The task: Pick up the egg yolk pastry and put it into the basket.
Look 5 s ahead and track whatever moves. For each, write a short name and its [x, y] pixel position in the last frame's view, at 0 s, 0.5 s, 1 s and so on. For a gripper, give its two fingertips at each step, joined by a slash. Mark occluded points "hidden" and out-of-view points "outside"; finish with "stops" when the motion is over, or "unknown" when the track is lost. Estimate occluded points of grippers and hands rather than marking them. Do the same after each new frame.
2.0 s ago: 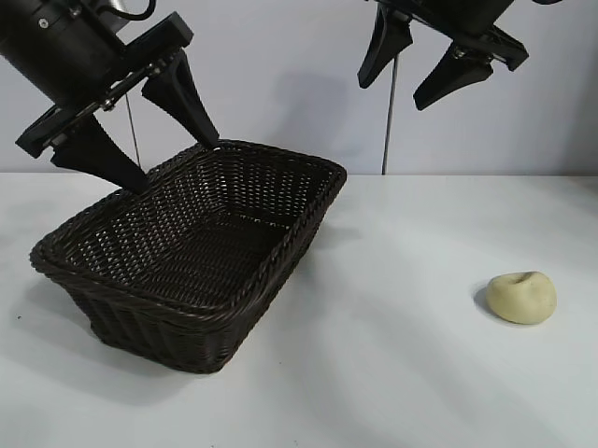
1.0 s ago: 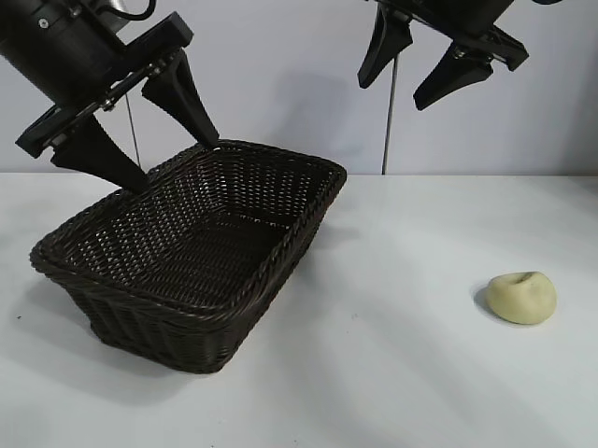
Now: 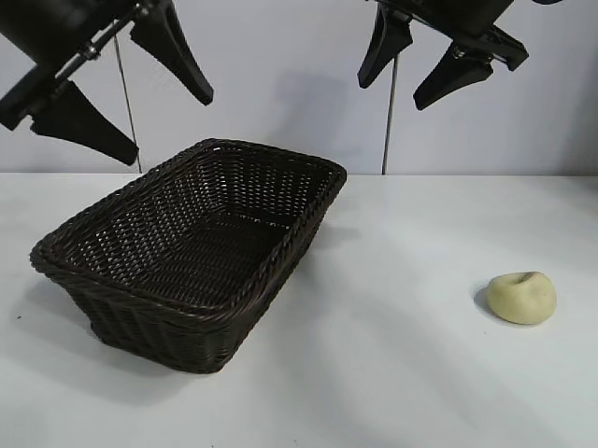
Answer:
dark wicker basket: [190, 253] [190, 253] [190, 253] [190, 253] [190, 253] [190, 253] [222, 261] [246, 234] [225, 223] [231, 211] [245, 218]
robot's left gripper: [158, 159]/[208, 120] [65, 143]/[129, 101] [29, 292]/[96, 235] [99, 305]/[153, 244] [94, 340]/[148, 284] [112, 358]/[141, 329] [124, 350]/[134, 340] [139, 301]/[148, 293] [90, 285]/[101, 279] [93, 241]/[104, 237] [106, 228]/[116, 224]
robot's right gripper: [367, 93]/[405, 109] [368, 96]/[405, 112] [369, 97]/[406, 113] [371, 100]/[409, 115] [373, 102]/[411, 117] stops

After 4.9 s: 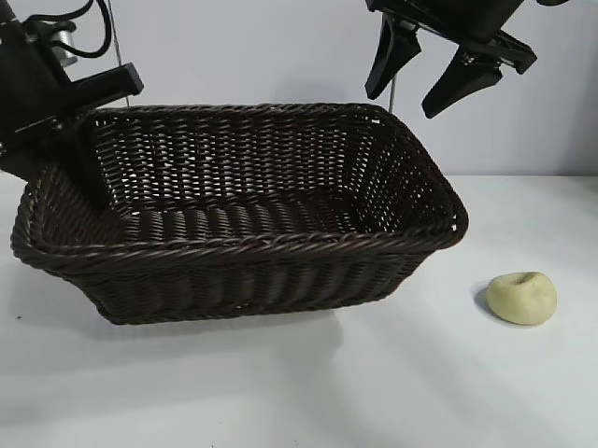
dark wicker basket: [238, 214] [279, 239] [287, 264] [304, 270] stops
robot's left gripper: [98, 224]/[108, 220] [148, 241]/[157, 238] [164, 266]/[173, 264] [179, 269]/[187, 266] [180, 261]/[208, 253] [141, 203]/[186, 193] [140, 103]/[188, 79] [171, 144]/[216, 109] [171, 145]/[216, 111] [168, 147]/[212, 115] [167, 148]/[212, 116]
robot's right gripper: [375, 104]/[413, 118] [375, 104]/[413, 118] [375, 104]/[413, 118] [375, 104]/[413, 118] [376, 105]/[414, 118] [376, 105]/[414, 118] [375, 104]/[414, 118] [375, 104]/[413, 118] [376, 107]/[414, 121] [438, 122]/[478, 135] [516, 140]/[560, 151]

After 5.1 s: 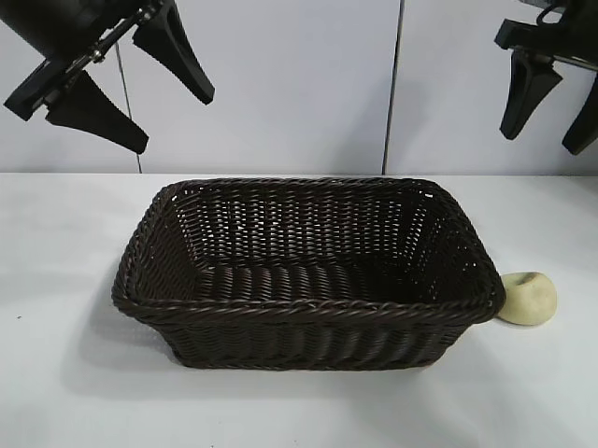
pale yellow egg yolk pastry: [521, 298] [521, 298] [521, 298] [524, 291] [530, 231] [517, 150] [412, 155] [347, 201] [338, 270] [342, 282] [343, 285]
robot's right gripper: [515, 145]/[559, 156] [518, 239]/[564, 251] [511, 283]/[557, 294] [517, 309]/[541, 315] [525, 239]/[542, 243] [514, 155]/[530, 161] [398, 159]/[413, 164] [327, 198]/[342, 202] [321, 256]/[342, 260] [312, 213]/[352, 223] [380, 139]/[419, 153]

